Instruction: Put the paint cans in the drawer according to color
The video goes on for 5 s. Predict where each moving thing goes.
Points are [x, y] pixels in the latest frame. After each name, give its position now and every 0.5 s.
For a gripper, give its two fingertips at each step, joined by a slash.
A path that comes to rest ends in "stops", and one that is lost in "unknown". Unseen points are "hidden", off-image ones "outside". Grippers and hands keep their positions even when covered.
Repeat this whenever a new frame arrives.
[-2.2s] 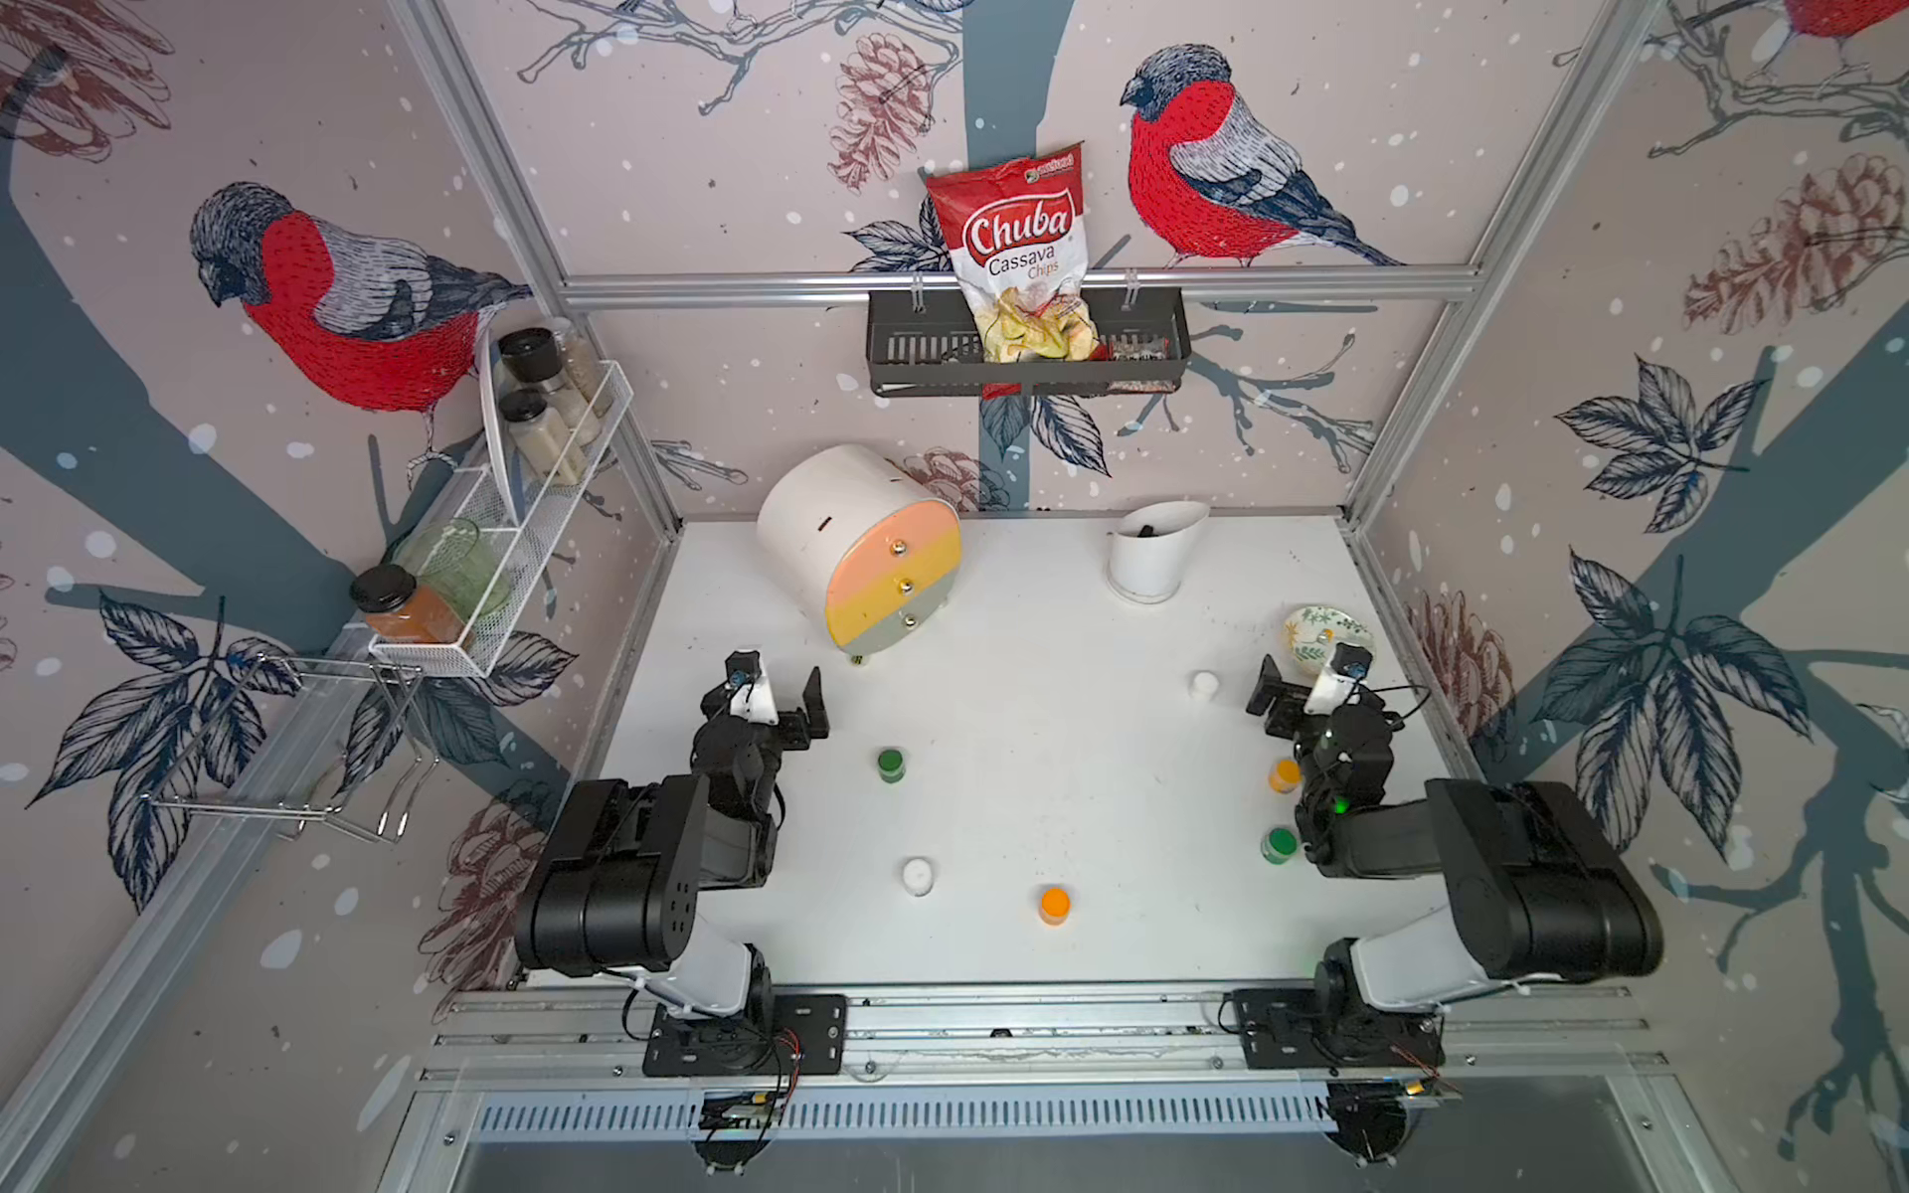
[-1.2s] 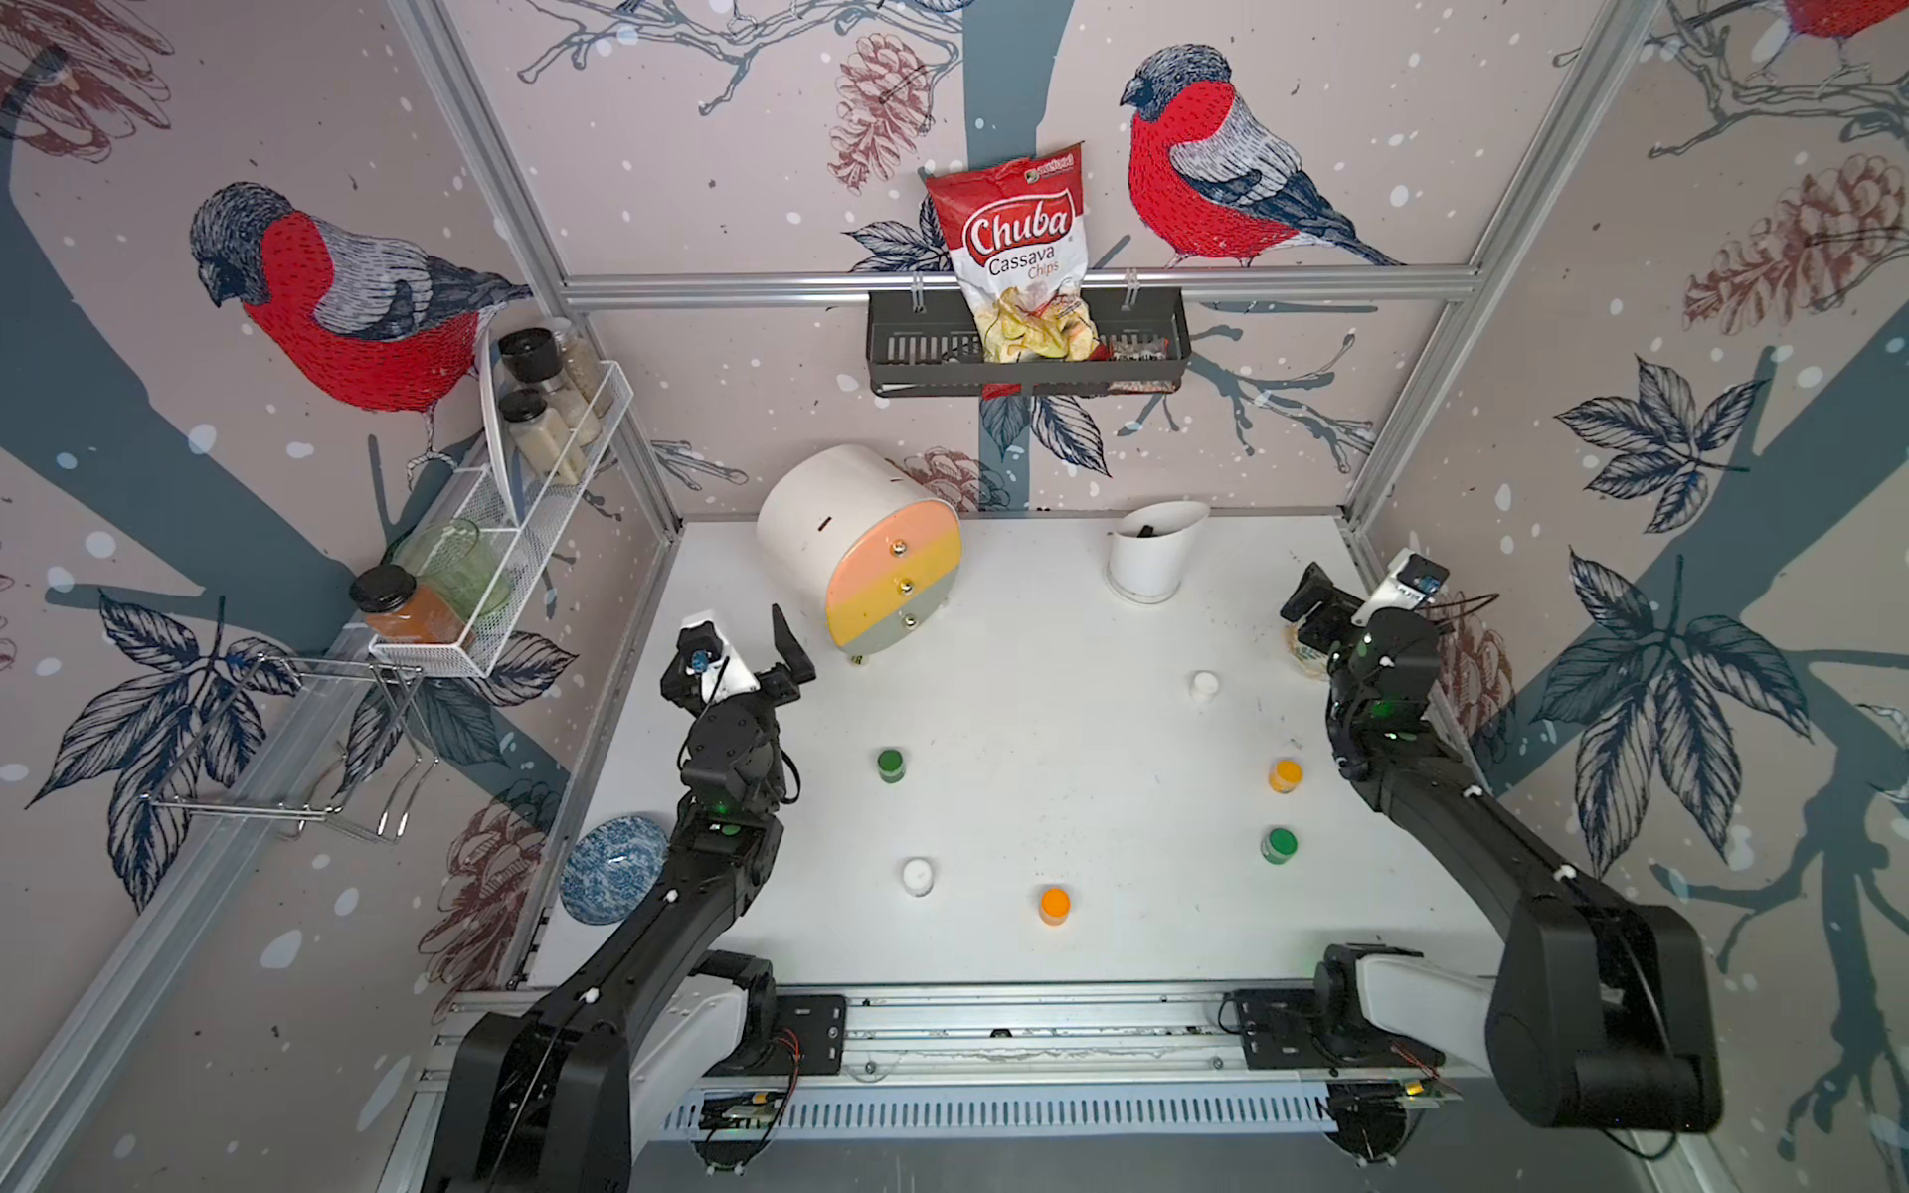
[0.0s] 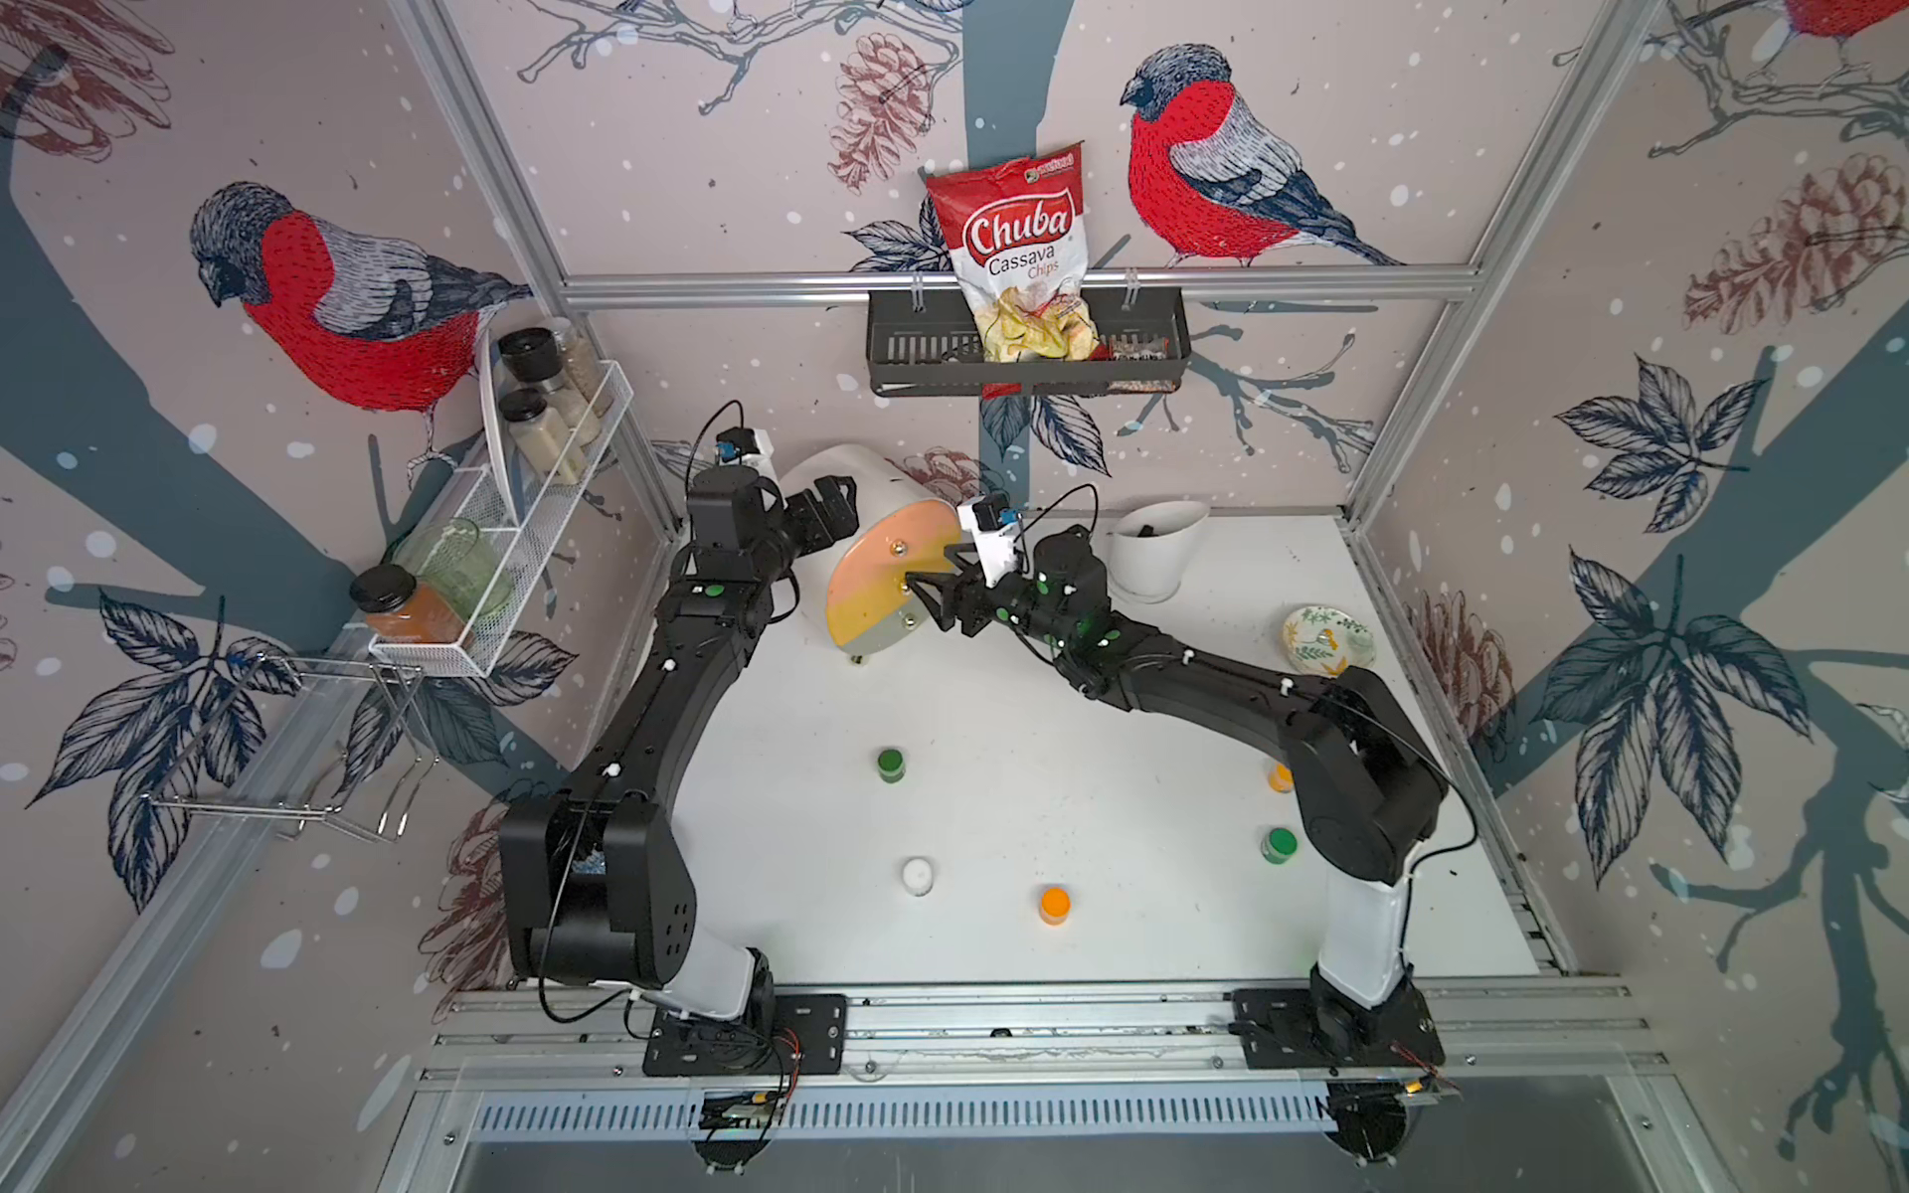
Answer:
robot's left gripper: [791, 504]/[851, 482] [814, 502]/[871, 483] [816, 494]/[872, 475] [823, 492]/[877, 474] stops
robot's right gripper: [906, 578]/[943, 552] [886, 565]/[919, 546] [892, 561]/[914, 547] [884, 558]/[903, 544] [882, 552]/[895, 544] [888, 560]/[900, 551] [909, 585]/[922, 576] [915, 593]/[927, 584] [919, 600]/[932, 591] stops

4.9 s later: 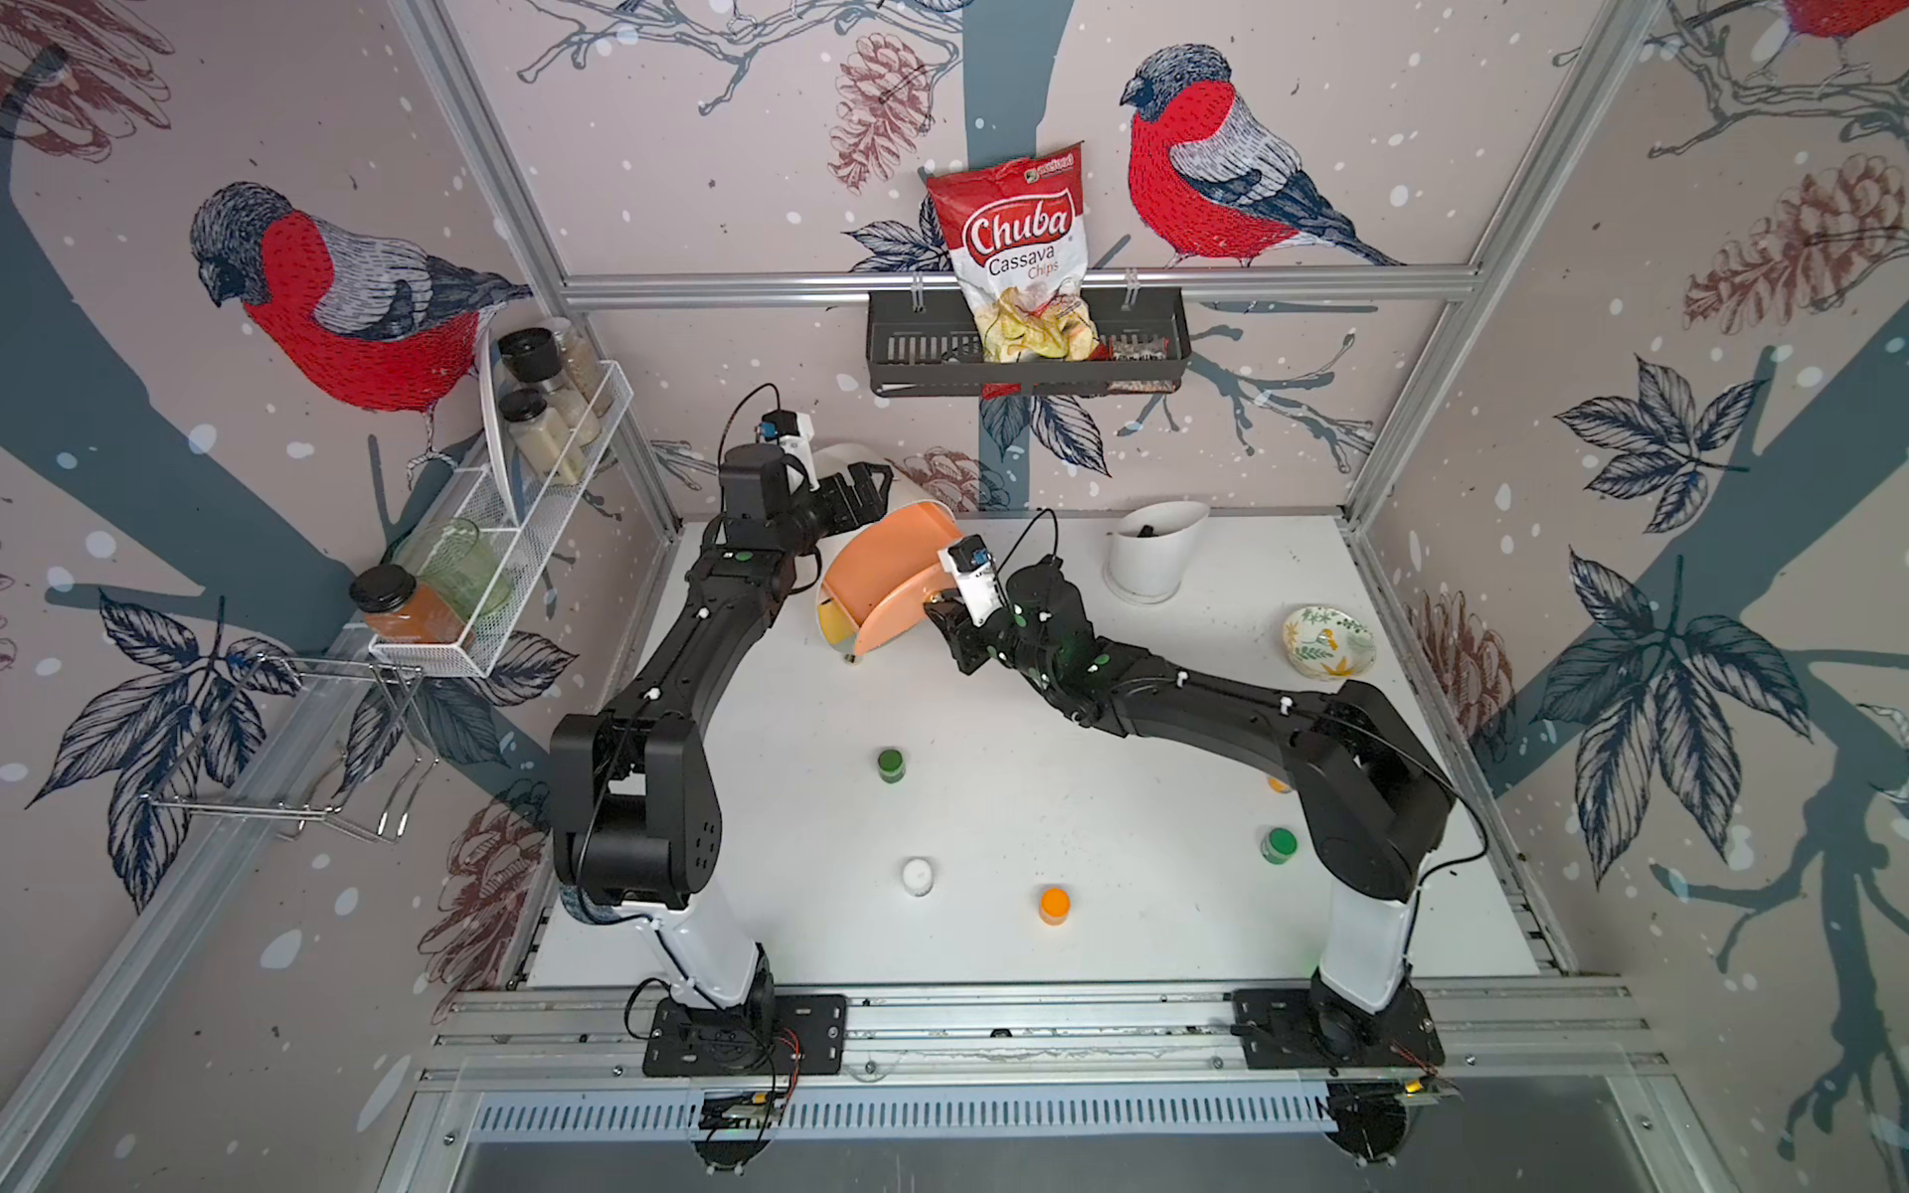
robot's left gripper: [835, 488]/[890, 472] [839, 491]/[894, 474] [860, 499]/[926, 489] [991, 613]/[1066, 634] [1017, 774]/[1088, 808] [1022, 873]/[1077, 912] [1030, 893]/[1070, 923] [1045, 902]/[1074, 924] [1049, 896]/[1072, 913] [1071, 813]/[1095, 827] [1010, 585]/[1038, 592]
robot's right gripper: [924, 609]/[939, 597] [920, 618]/[954, 591] [970, 620]/[1013, 588] [1083, 585]/[1139, 575] [1177, 605]/[1229, 623] [1165, 620]/[1213, 640] stops

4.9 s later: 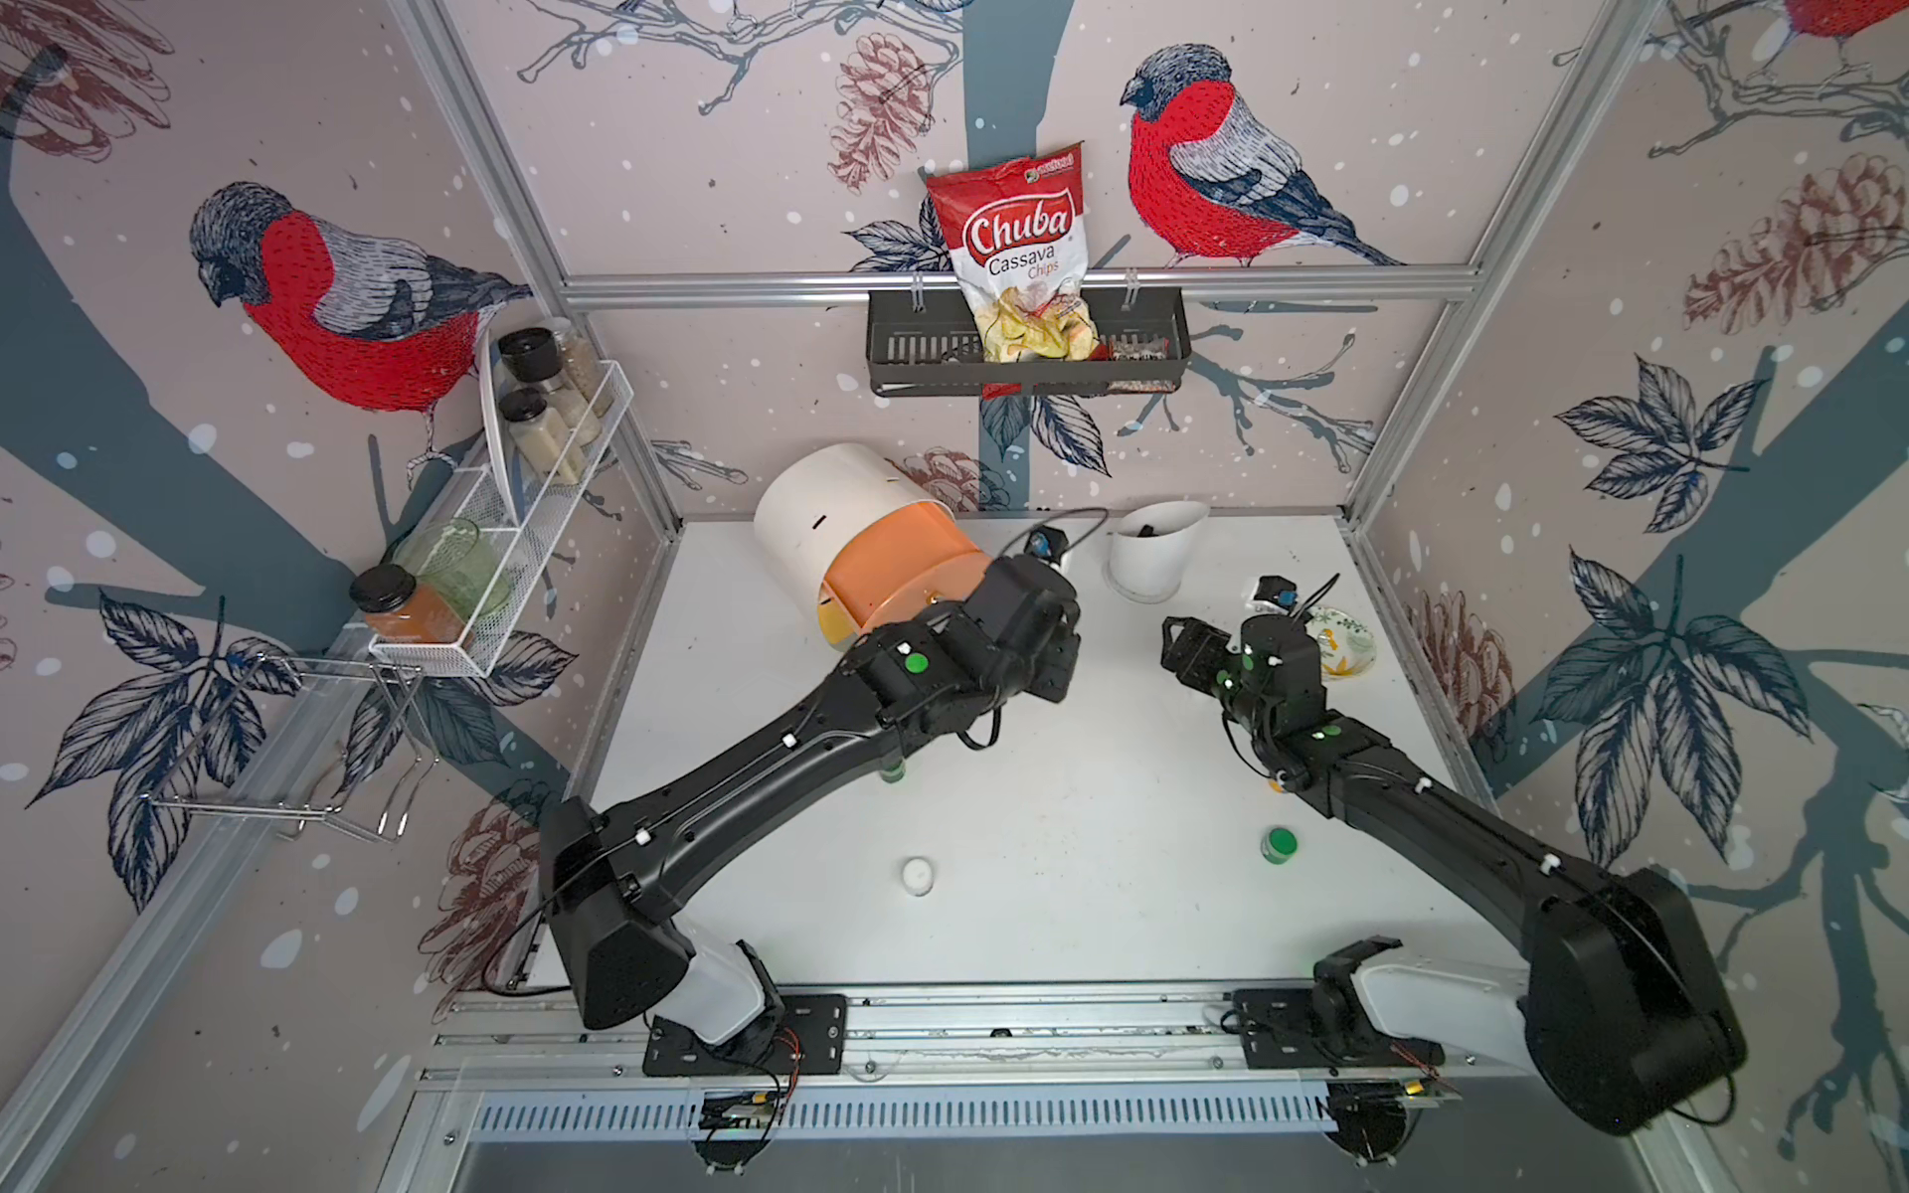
robot's left gripper: [1039, 627]/[1066, 637] [897, 509]/[925, 510] [880, 522]/[906, 523] [872, 541]/[897, 542] [866, 556]/[891, 557] [865, 569]/[889, 570] [860, 557]/[891, 558] [850, 511]/[889, 510] [959, 554]/[1013, 570] [996, 590]/[1048, 608] [1005, 587]/[1059, 605]
robot's right gripper: [1168, 622]/[1213, 643] [1171, 622]/[1216, 642] [1172, 622]/[1216, 643] [1170, 623]/[1214, 644] [1171, 622]/[1215, 644] [1174, 621]/[1218, 643] [1180, 613]/[1229, 638] [1255, 615]/[1313, 649] [1315, 708]/[1364, 749] [1268, 750]/[1312, 784] [1264, 760]/[1301, 786]

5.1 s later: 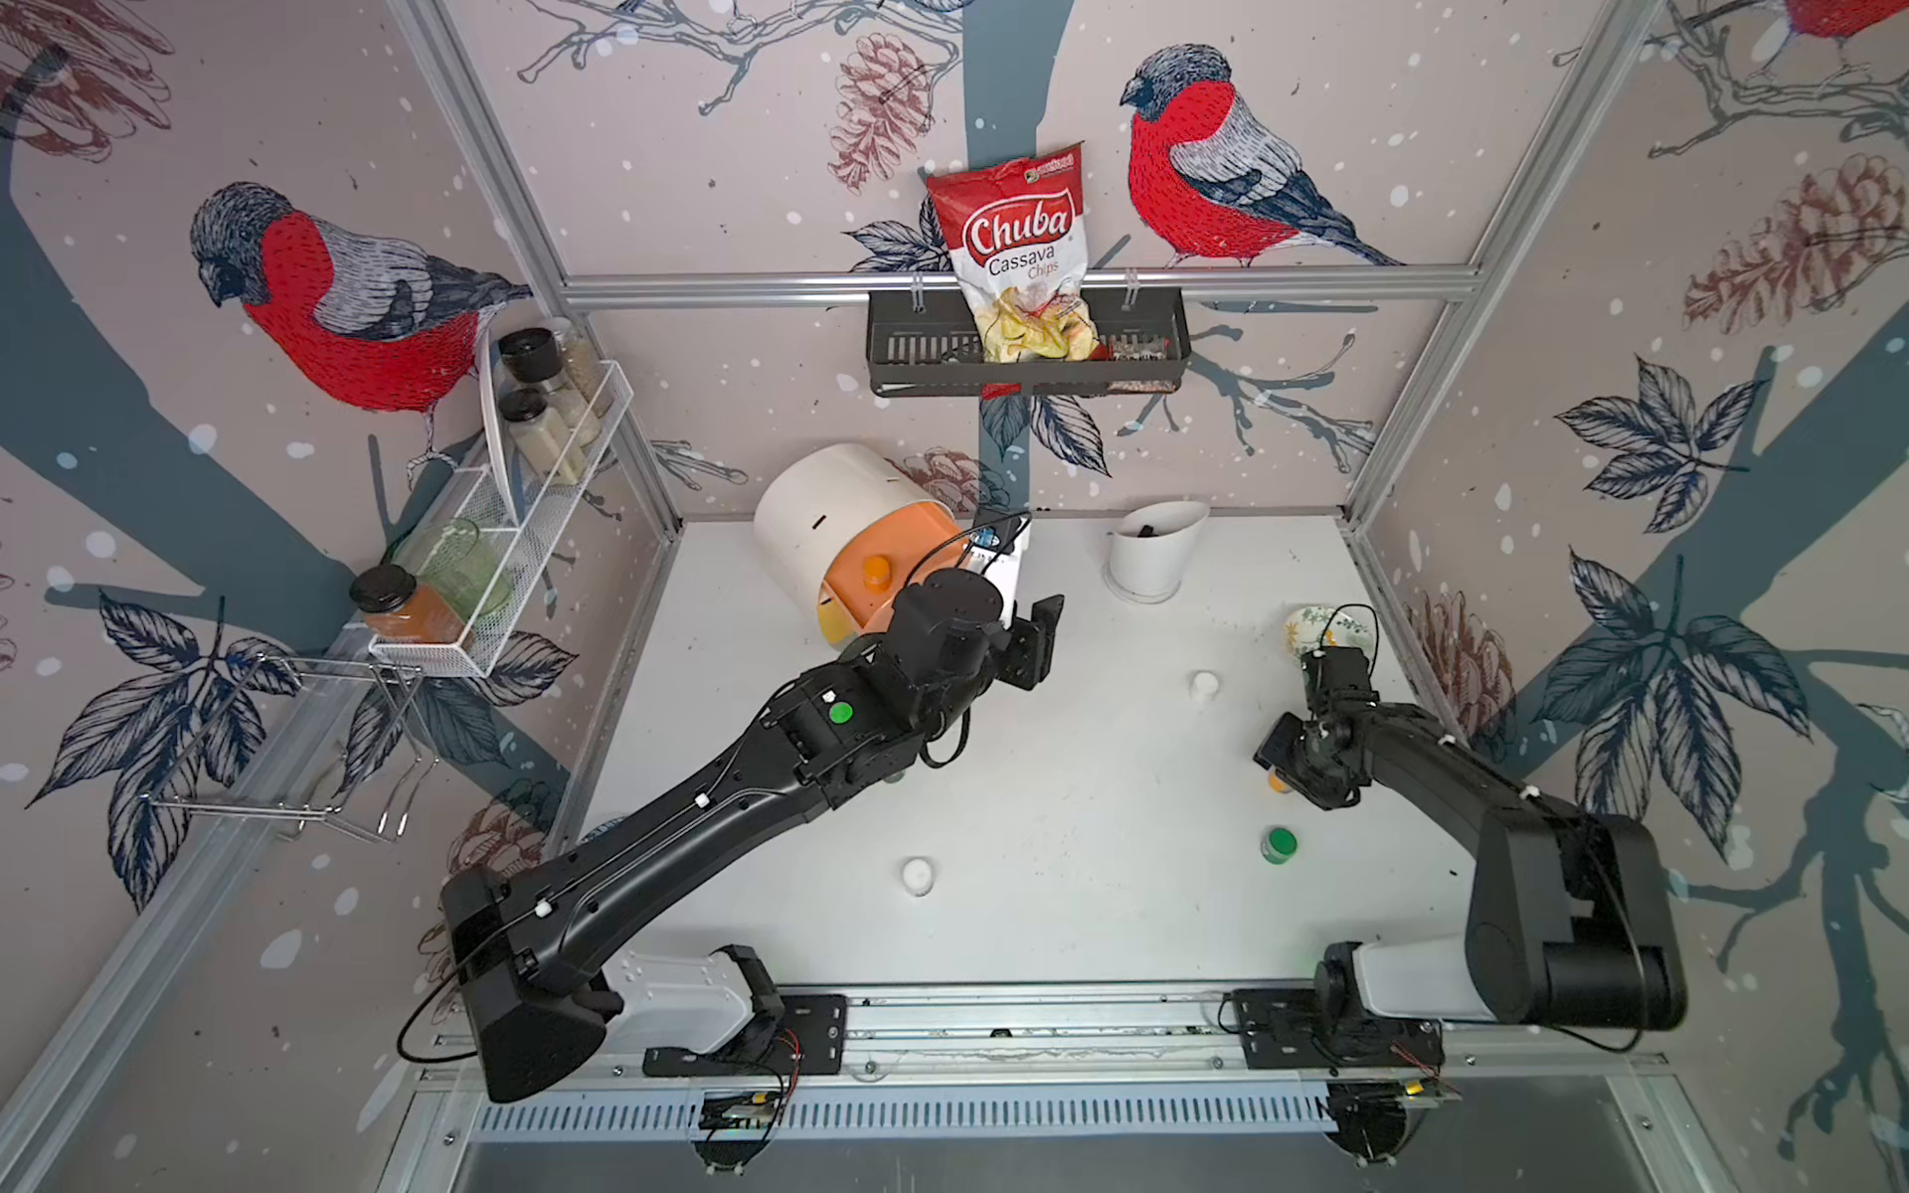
orange paint can: [1280, 775] [1259, 755] [1086, 725] hidden hidden hidden hidden hidden hidden hidden hidden
robot's left gripper: [1006, 583]/[1061, 601] [1006, 577]/[1062, 596] [971, 595]/[1033, 612] [911, 622]/[973, 634] [898, 633]/[968, 645] [951, 693]/[1012, 713] [975, 728]/[1018, 740] [969, 731]/[1011, 740] [978, 728]/[1015, 736] [993, 714]/[1015, 720] [1004, 559]/[1031, 566]
robot's right gripper: [1264, 760]/[1300, 785] [1252, 743]/[1276, 757] [1077, 715]/[1101, 720] [988, 735]/[1012, 736] [972, 739]/[1022, 739] [1110, 677]/[1163, 693] [1172, 677]/[1221, 703] [1169, 682]/[1218, 707] stops

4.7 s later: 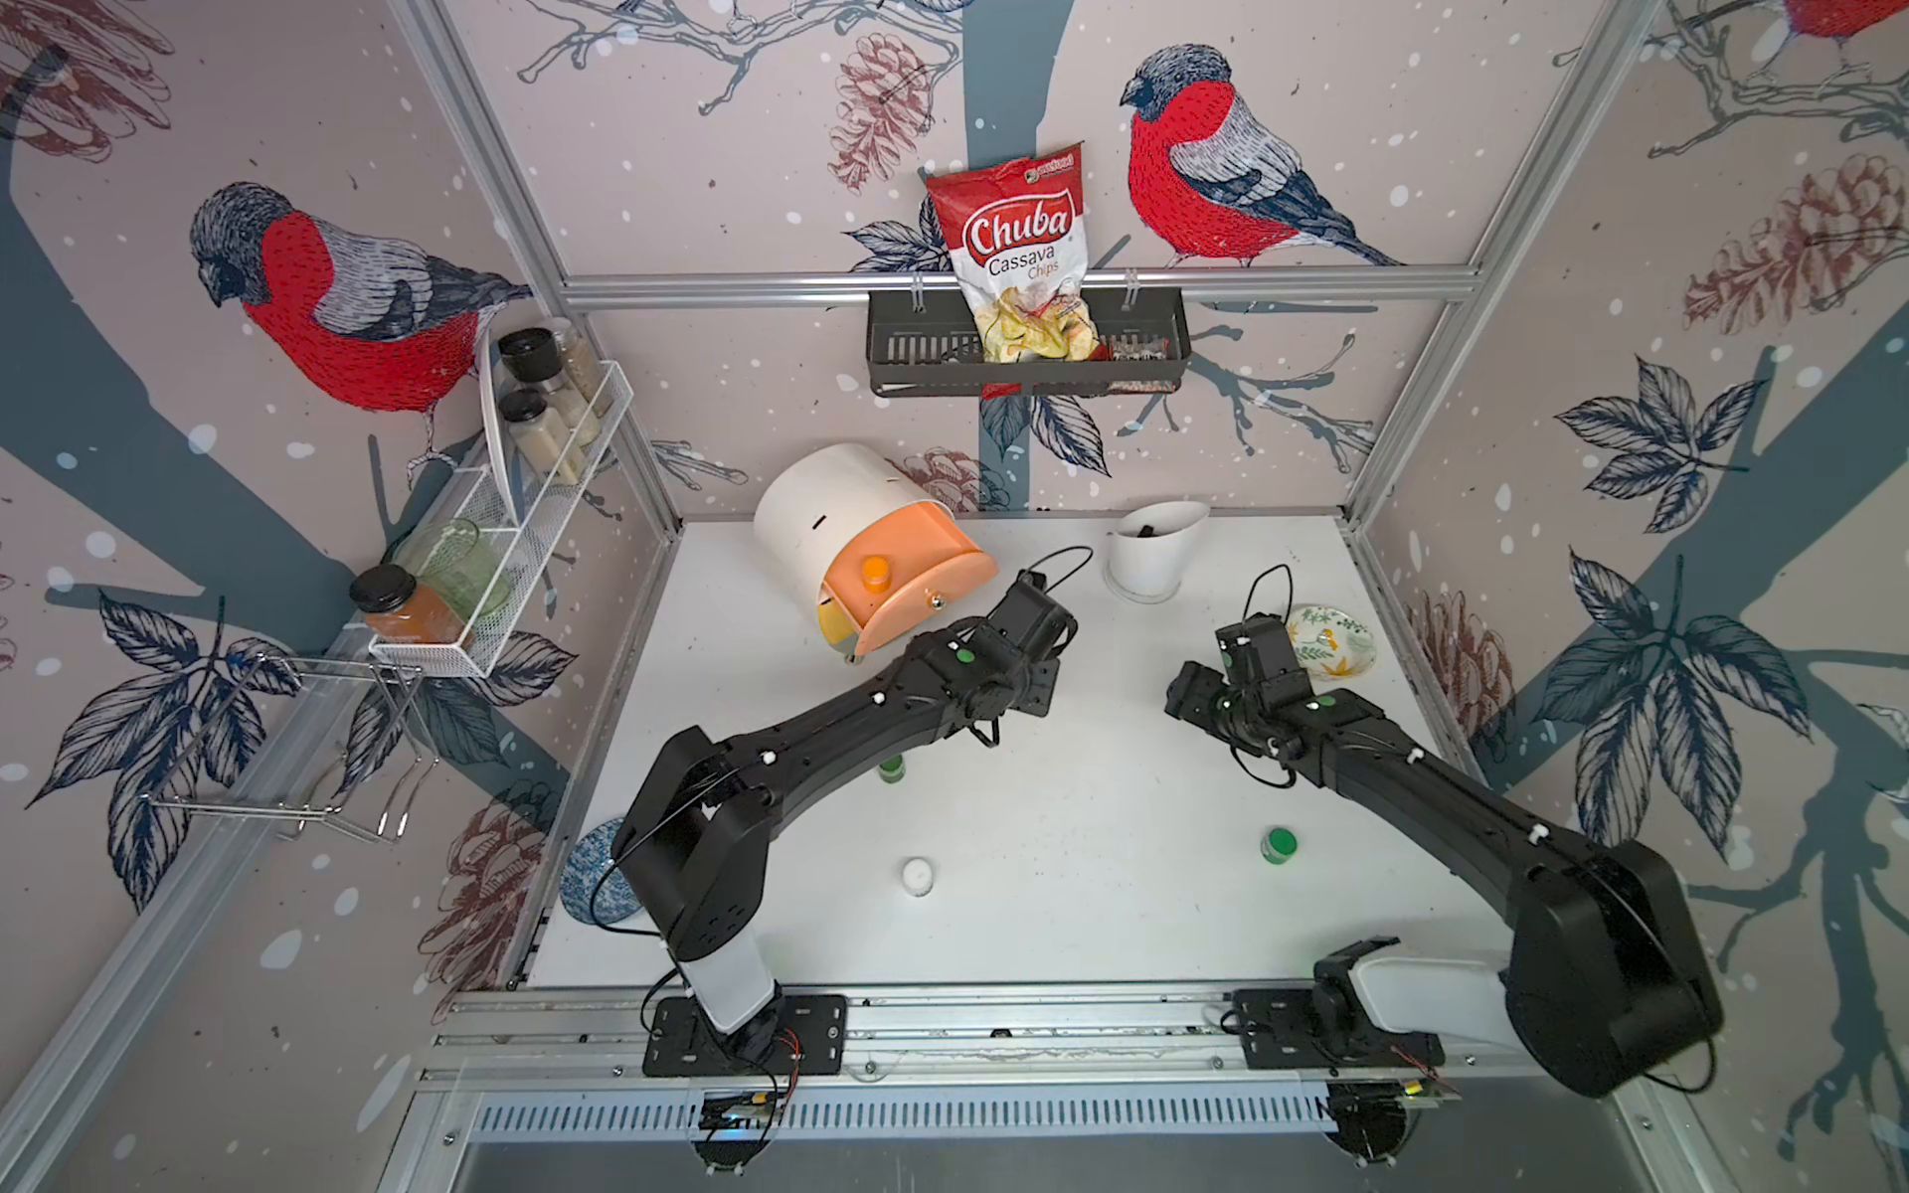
robot's left gripper: [1012, 666]/[1036, 673] [947, 509]/[974, 515] [908, 519]/[933, 523] [910, 535]/[934, 539] [910, 537]/[940, 542] [899, 492]/[939, 496] [844, 448]/[894, 445] [760, 450]/[819, 435] [757, 472]/[816, 460] [767, 470]/[822, 460] [781, 468]/[829, 459]
robot's right gripper: [1171, 690]/[1222, 715] [1162, 698]/[1212, 721] [1159, 699]/[1210, 721] [1158, 695]/[1209, 717] [1157, 691]/[1208, 713] [1144, 670]/[1195, 688] [1088, 644]/[1137, 643] [1013, 634]/[1060, 615] [939, 627]/[984, 607] [928, 623]/[968, 608] [921, 610]/[948, 599]

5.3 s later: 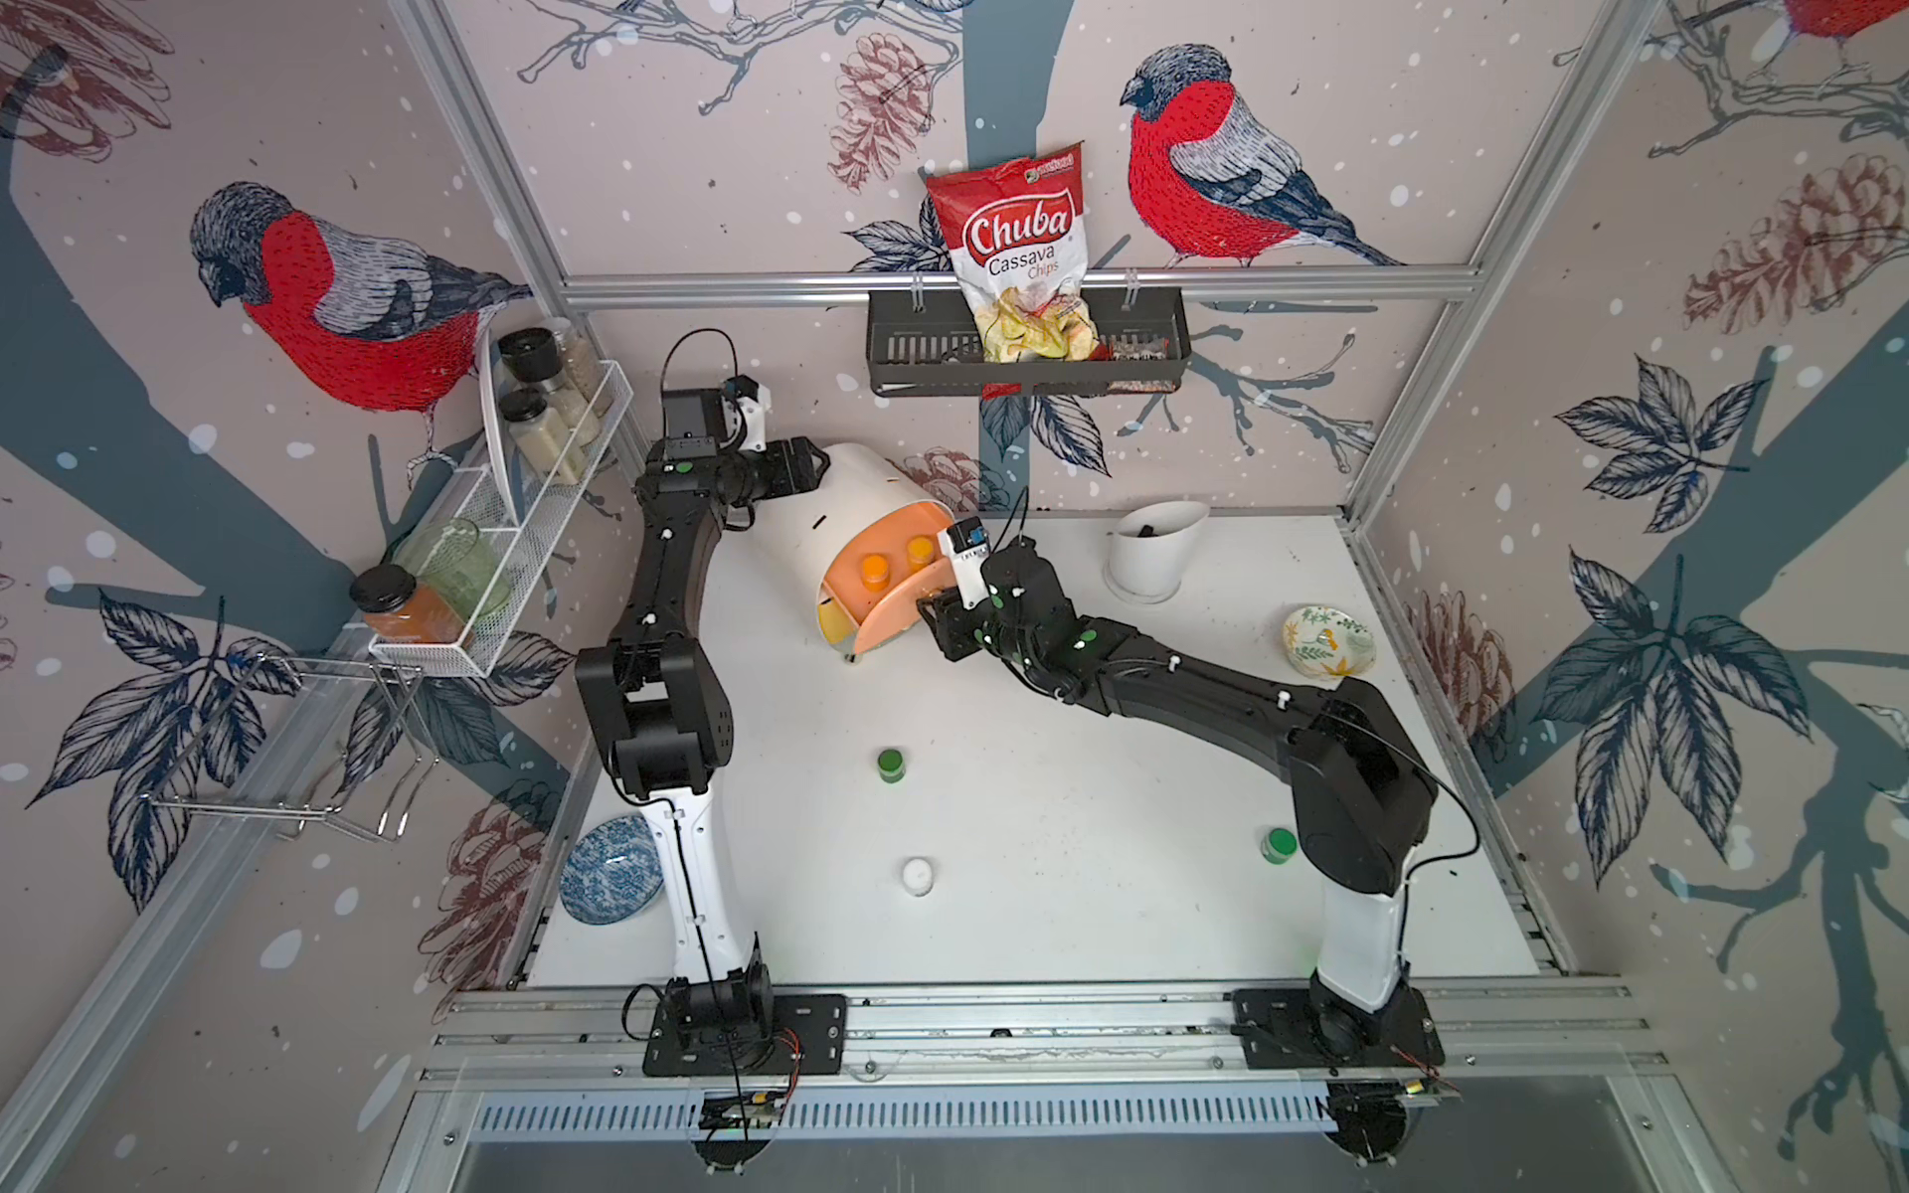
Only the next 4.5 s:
robot's left gripper: [783, 469]/[829, 460] [796, 469]/[840, 460] [819, 473]/[862, 467] [813, 458]/[866, 448] [785, 496]/[845, 481] [789, 464]/[845, 454] stops
robot's right gripper: [918, 604]/[943, 594] [904, 576]/[927, 567] [898, 571]/[922, 562] [904, 575]/[939, 560] [945, 617]/[981, 601] [930, 624]/[967, 609] [918, 608]/[953, 594] stops

